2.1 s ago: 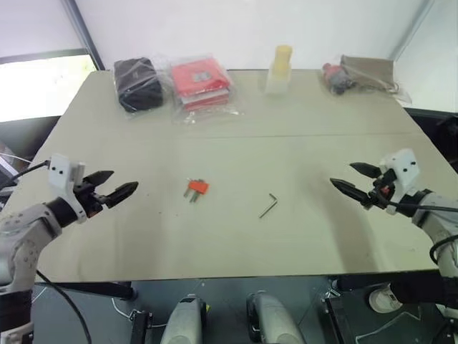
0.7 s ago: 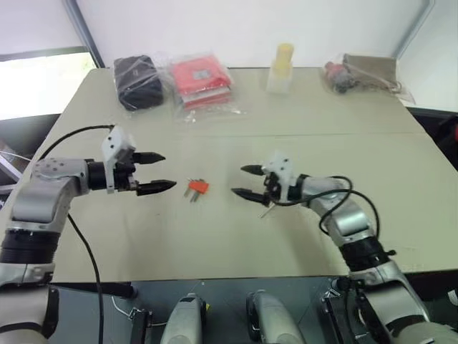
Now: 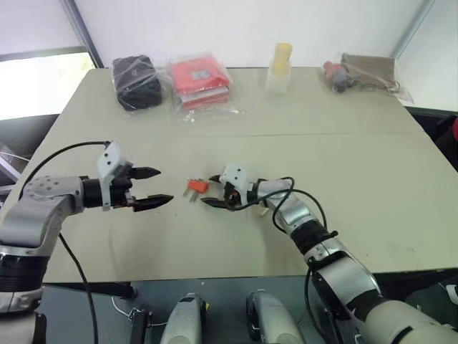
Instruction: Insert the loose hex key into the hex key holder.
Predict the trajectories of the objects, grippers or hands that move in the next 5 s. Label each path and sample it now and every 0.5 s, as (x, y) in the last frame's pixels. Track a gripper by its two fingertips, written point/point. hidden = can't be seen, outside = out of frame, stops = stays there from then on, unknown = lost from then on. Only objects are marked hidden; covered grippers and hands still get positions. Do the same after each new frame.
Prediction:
orange hex key holder: (197, 188) (193, 189) (206, 158) (215, 126) (216, 126) (218, 129) (218, 128) (216, 131) (217, 145) (217, 150) (214, 153)
left gripper: (161, 172)/(174, 196) (161, 169)/(175, 193) (177, 147)/(190, 166) (205, 122)/(215, 137) (218, 120)/(227, 135) (221, 125)/(228, 133) (221, 128)/(225, 130) (219, 132)/(224, 134) (221, 144)/(225, 147) (220, 150)/(224, 153) (218, 152)/(222, 156)
right gripper: (209, 179)/(200, 199) (200, 183)/(196, 194) (213, 149)/(213, 161) (221, 115)/(224, 131) (223, 115)/(227, 131) (225, 118)/(229, 133) (240, 118)/(240, 144) (260, 137)/(254, 167) (277, 183)/(261, 198) (273, 204)/(256, 210) (257, 204)/(248, 206)

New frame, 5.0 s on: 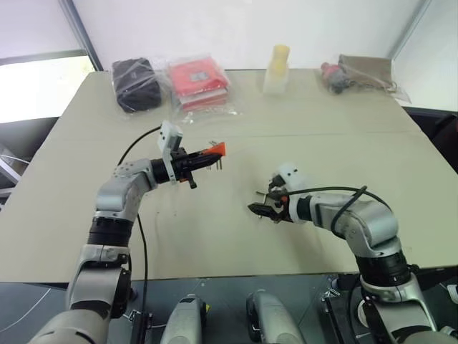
orange hex key holder: (214, 153) (215, 151) (213, 148) (219, 148) (217, 151) (218, 153) (217, 156) (225, 140) (238, 126) stops
silver L-shaped hex key: (263, 203) (263, 205) (270, 159) (274, 157) (274, 193) (275, 193) (276, 188) (268, 75) (261, 85) (257, 93) (255, 96)
left gripper: (218, 152)/(222, 156) (218, 150)/(223, 154) (217, 148)/(221, 151) (222, 147)/(226, 150) (221, 150)/(225, 153) (222, 153)/(226, 156) (220, 156)/(225, 159) (229, 140)/(233, 143) (240, 126)/(245, 129) stops
right gripper: (257, 204)/(248, 206) (263, 200)/(260, 203) (269, 154)/(266, 157) (272, 153)/(269, 156) (275, 188)/(271, 190) (274, 188)/(269, 191) (275, 184)/(271, 188) (267, 67)/(264, 70) (262, 78)/(259, 80) (259, 85)/(256, 87) (259, 87)/(256, 89)

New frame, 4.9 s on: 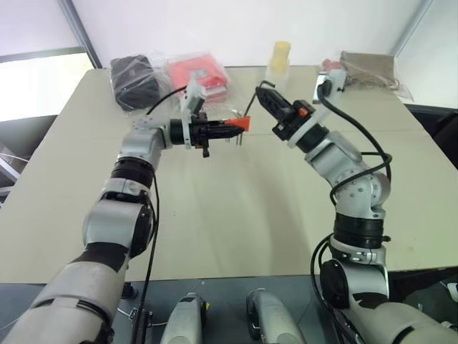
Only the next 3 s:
orange hex key holder: (238, 126) (235, 126) (235, 127) (238, 127) (238, 125) (223, 138) (218, 160)
silver L-shaped hex key: (255, 96) (256, 96) (256, 100) (257, 105) (251, 119) (233, 138) (228, 160)
left gripper: (240, 127)/(245, 130) (238, 127)/(243, 130) (238, 127)/(243, 130) (240, 128)/(245, 131) (240, 126)/(245, 129) (225, 138)/(230, 141) (221, 161)/(225, 163)
right gripper: (258, 87)/(255, 89) (260, 86)/(257, 88) (260, 90)/(257, 92) (259, 97)/(256, 99) (250, 111)/(246, 113) (271, 128)/(266, 134) (263, 168)/(258, 179)

